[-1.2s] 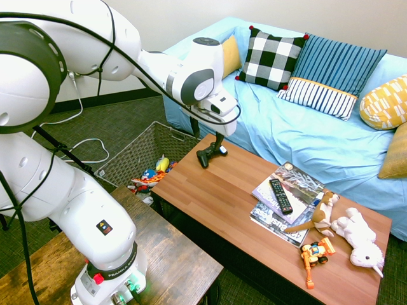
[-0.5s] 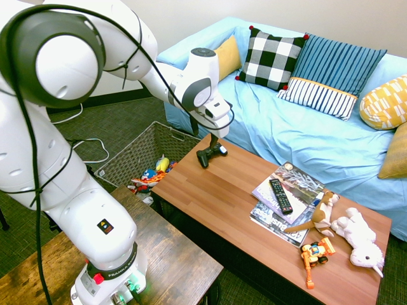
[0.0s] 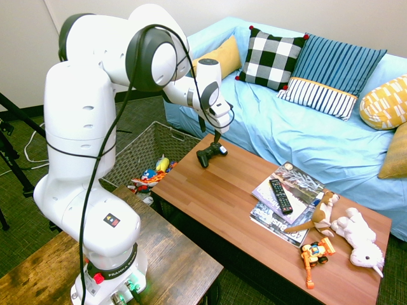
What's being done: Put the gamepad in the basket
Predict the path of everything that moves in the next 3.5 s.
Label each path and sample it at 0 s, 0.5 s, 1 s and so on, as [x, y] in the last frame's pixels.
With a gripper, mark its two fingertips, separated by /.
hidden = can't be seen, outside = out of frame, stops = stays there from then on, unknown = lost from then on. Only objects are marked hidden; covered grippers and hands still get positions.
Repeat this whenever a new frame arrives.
black gamepad: [211, 154] [211, 154] [211, 154] [211, 154] [212, 154] [212, 150] [193, 136] [164, 141]
gripper: [216, 140]/[205, 130] [216, 147]/[206, 139] [217, 153]/[207, 145] [218, 154]/[208, 146] [217, 156]/[209, 148] [216, 153]/[209, 147] [198, 132]/[190, 128] [164, 140]/[156, 137]

